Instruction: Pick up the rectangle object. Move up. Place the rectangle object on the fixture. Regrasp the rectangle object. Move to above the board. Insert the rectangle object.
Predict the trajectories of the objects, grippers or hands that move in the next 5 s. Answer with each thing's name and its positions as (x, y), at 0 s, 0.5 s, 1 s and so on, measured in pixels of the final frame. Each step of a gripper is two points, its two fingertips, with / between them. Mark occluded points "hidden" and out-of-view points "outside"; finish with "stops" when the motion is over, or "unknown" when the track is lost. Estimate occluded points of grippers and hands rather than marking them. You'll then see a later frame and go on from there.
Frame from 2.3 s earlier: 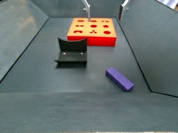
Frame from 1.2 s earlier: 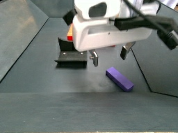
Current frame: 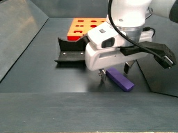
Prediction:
purple rectangular block: (120, 79) (120, 79) (122, 79) (124, 75) (126, 67) (131, 56) (135, 44) (131, 32) (103, 28) (89, 26) (77, 23)
gripper: (104, 79)/(124, 73) (111, 78)/(119, 75) (112, 77)/(121, 74) (114, 73)/(123, 71) (115, 65)/(125, 62) (117, 56)/(127, 53) (120, 43)/(131, 40) (113, 30)/(125, 29) (94, 26)/(105, 27) (83, 25)/(92, 26) (70, 21)/(80, 22)

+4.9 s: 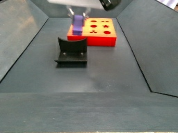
purple rectangular block: (78, 25) (71, 16) (71, 15) (72, 29) (72, 42) (72, 48) stops
gripper: (73, 23)/(82, 24) (65, 13)/(76, 14) (66, 12)/(77, 12) (67, 25)/(77, 24) (67, 42)/(76, 41) (67, 45)/(76, 44) (61, 40)/(81, 40) (58, 26)/(80, 25) (57, 10)/(80, 8) (58, 5)/(81, 3) (58, 6)/(81, 3)

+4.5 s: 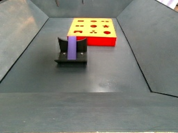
purple rectangular block: (72, 48) (72, 48) (72, 48) (72, 48) (72, 48) (72, 48) (72, 48) (73, 48) (70, 39) (65, 24) (60, 8)
gripper: (58, 5)/(81, 3) (58, 6)/(81, 3) (58, 6)/(82, 4) (58, 4)/(82, 3) (57, 3)/(83, 2) (60, 14)/(84, 13) (63, 31)/(84, 29) (64, 43)/(84, 42) (67, 42)/(76, 42) (61, 26)/(71, 26) (55, 7)/(67, 7)

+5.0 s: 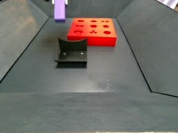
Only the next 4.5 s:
purple rectangular block: (60, 8) hidden hidden hidden hidden hidden (82, 4) (81, 6) (81, 10) (80, 12)
gripper: (55, 7)/(67, 7) outside outside outside outside outside outside (74, 8)/(81, 8) (77, 10)/(84, 10) (76, 12)/(83, 12)

